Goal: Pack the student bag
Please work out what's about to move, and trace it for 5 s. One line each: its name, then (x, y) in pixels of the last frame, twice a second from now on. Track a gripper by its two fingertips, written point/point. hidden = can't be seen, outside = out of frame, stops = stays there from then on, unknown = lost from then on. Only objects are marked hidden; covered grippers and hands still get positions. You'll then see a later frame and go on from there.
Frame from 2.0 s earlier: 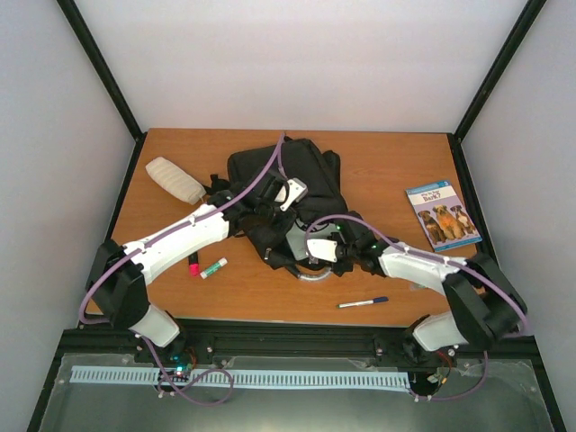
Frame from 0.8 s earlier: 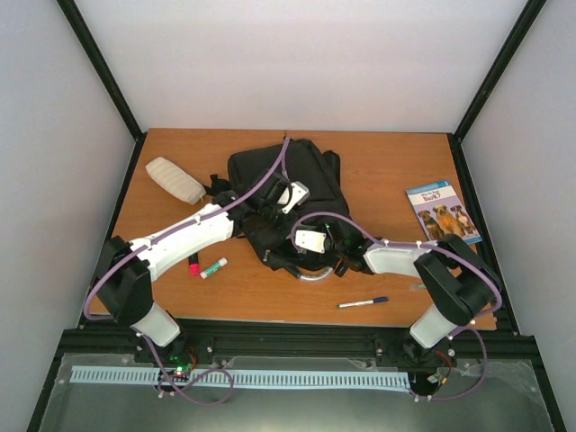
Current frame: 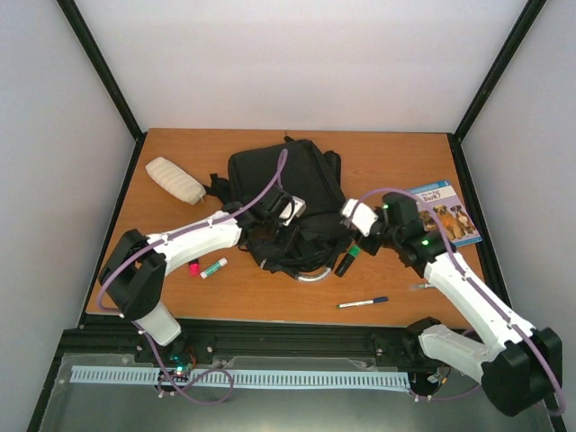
book with dogs on the cover: (443, 215) (443, 215) (443, 215) (443, 215) (443, 215) (441, 216) (430, 216) (414, 217) (407, 218) (393, 226) (390, 229)
robot's left gripper: (289, 234)/(296, 237) (288, 230)/(314, 242) (317, 196)/(347, 208) (330, 209)/(359, 218) (351, 214)/(373, 221) (361, 229)/(378, 236) (359, 229)/(377, 235) (362, 222)/(381, 226) (361, 221)/(380, 224) (355, 227)/(374, 229) (350, 229)/(370, 229)
robot's right gripper: (347, 230)/(353, 219) (364, 220)/(376, 211) (378, 205)/(398, 194) (434, 213)/(455, 213) (450, 208)/(476, 209) (442, 216)/(470, 219) (424, 227)/(449, 226) (416, 232)/(441, 232) (423, 209)/(445, 212) (394, 217)/(410, 213) (400, 211)/(424, 206)

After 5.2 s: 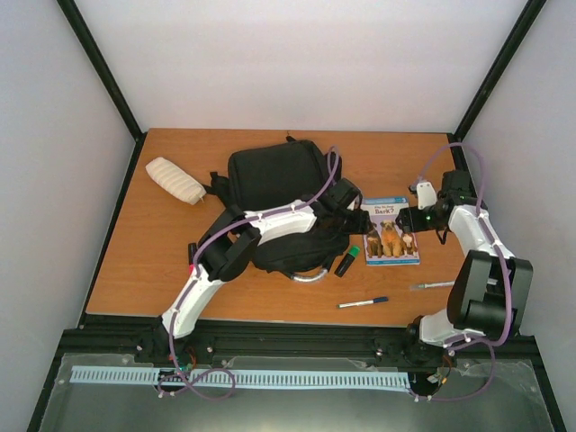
book with dogs on the cover: (390, 230) (390, 231) (391, 229) (387, 222) (383, 215) (368, 205) (345, 194) (346, 198) (345, 198) (356, 198) (380, 197)
robot's left gripper: (353, 228)/(370, 227) (356, 229)/(374, 224) (366, 226)/(382, 221) (378, 232)/(384, 230) (377, 230)/(377, 230) (348, 230)/(348, 230) (327, 205)/(327, 205) (328, 208)/(328, 208) (326, 204)/(326, 204) (304, 200)/(319, 207) (275, 238)/(289, 251)
robot's right gripper: (397, 222)/(417, 219) (393, 236)/(409, 235) (395, 234)/(410, 233) (395, 233)/(410, 232) (406, 226)/(430, 226) (395, 217)/(425, 203) (376, 215)/(389, 196) (363, 215)/(363, 197) (365, 215)/(364, 205) (369, 199)/(370, 198) (392, 203)/(392, 203)

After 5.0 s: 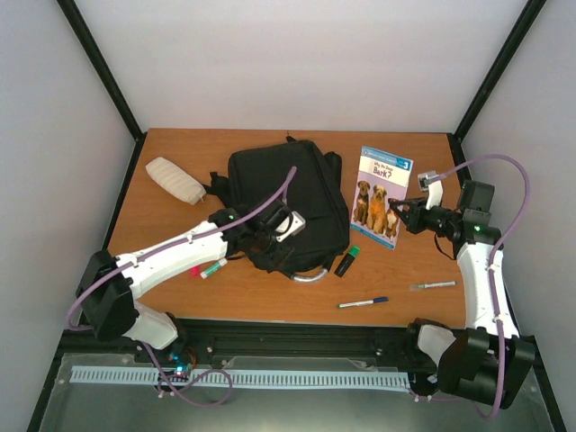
book with dogs on the cover: (382, 197) (382, 198) (383, 198) (388, 185) (375, 199) (348, 237) (335, 262) (328, 273) (322, 259) (321, 247) (327, 246)
robot's left gripper: (275, 240)/(288, 254) (282, 249)/(293, 266) (282, 249)/(291, 264) (287, 248)/(287, 248) (286, 224)/(286, 224) (286, 215)/(286, 215) (289, 217)/(289, 217) (292, 215)/(292, 215) stops
robot's right gripper: (392, 204)/(392, 204) (393, 204)/(393, 204) (393, 205)/(394, 204) (399, 200)/(399, 200) (389, 193)/(389, 193) (363, 239)/(363, 239) (349, 262)/(349, 262) (343, 270)/(343, 270) (336, 251)/(336, 251) (333, 241)/(334, 243) (334, 235)/(349, 241)

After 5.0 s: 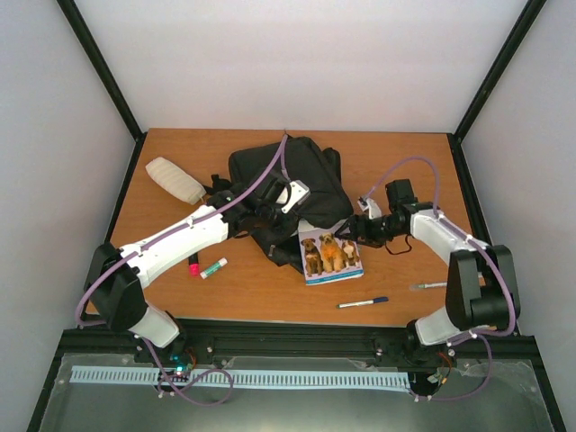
book with dogs on the cover: (328, 246) (335, 255) (340, 262) (341, 263) (337, 259) (321, 242) (306, 225) (304, 226) (299, 219) hidden hidden
robot's right gripper: (335, 235)/(351, 240) (343, 226)/(361, 222) (359, 270)/(369, 245) (376, 294)/(376, 264) (372, 289)/(372, 263) (350, 265)/(354, 242) (336, 242)/(345, 224) (340, 249)/(341, 248) (332, 247)/(332, 246) (321, 233)/(321, 232) (324, 247)/(326, 236)

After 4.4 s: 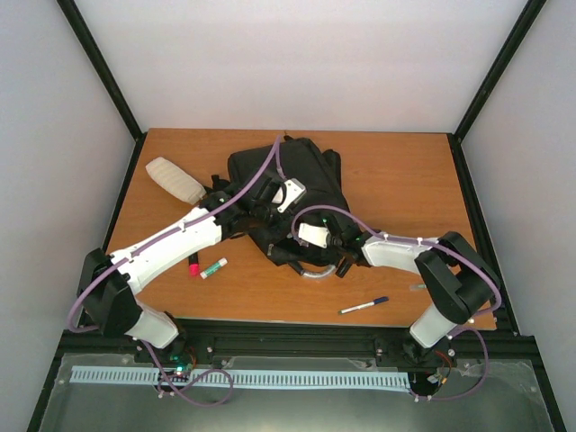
black backpack: (289, 202) (289, 203) (290, 205) (290, 205) (291, 205) (306, 206) (324, 207) (332, 208) stops
black highlighter with green cap: (347, 263) (347, 263) (347, 263) (347, 263) (347, 263) (356, 268) (368, 275) (373, 278) stops
robot's left gripper: (292, 216)/(292, 216) (288, 214)/(292, 218) (246, 187)/(279, 197) (207, 195)/(239, 188) (226, 199)/(254, 192) (271, 182)/(293, 180) (257, 178)/(285, 178) (174, 192)/(203, 178) (182, 206)/(200, 193) (184, 202)/(202, 188) (181, 198)/(202, 183)
robot's right gripper: (321, 235)/(321, 234) (323, 242)/(325, 234) (330, 255)/(336, 236) (342, 220)/(366, 200) (344, 224)/(367, 202) (346, 225)/(370, 203) (347, 225)/(370, 204) (345, 229)/(367, 206) (345, 231)/(366, 207) (345, 232)/(366, 208) (344, 235)/(364, 211)

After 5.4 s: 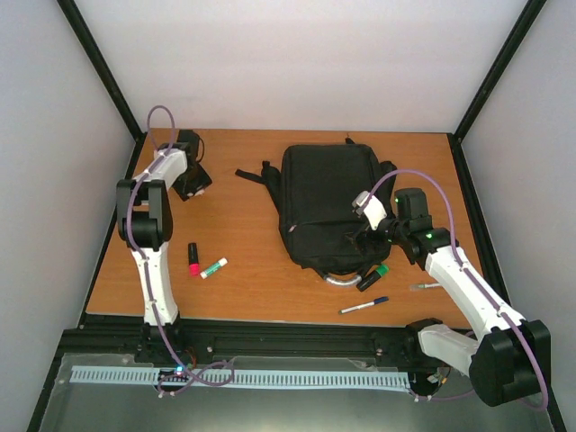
black backpack: (332, 208) (332, 208) (332, 208) (332, 208) (332, 208) (332, 208) (332, 208) (332, 208) (333, 207) (338, 203) (342, 200)
cream quilted pencil case: (176, 177) (199, 172) (269, 156) (301, 156) (322, 161) (344, 174) (367, 193) (390, 213) (397, 226) (393, 240) (382, 238)
robot's left gripper: (187, 198)/(202, 188) (209, 193)/(221, 184) (274, 186)/(284, 184) (306, 203)/(315, 204) (323, 203)/(335, 205) (309, 214)/(330, 220) (312, 242)/(325, 261) (312, 254)/(321, 273) (311, 251)/(316, 261) (323, 239)/(323, 239) (337, 206)/(337, 206)
robot's right gripper: (343, 236)/(363, 213) (346, 234)/(367, 212) (350, 186)/(376, 170) (330, 177)/(347, 172) (322, 170)/(332, 168) (349, 172)/(355, 170) (381, 211)/(391, 204) (393, 229)/(403, 221) (394, 239)/(404, 231) (397, 248)/(406, 239) (391, 260)/(395, 250)

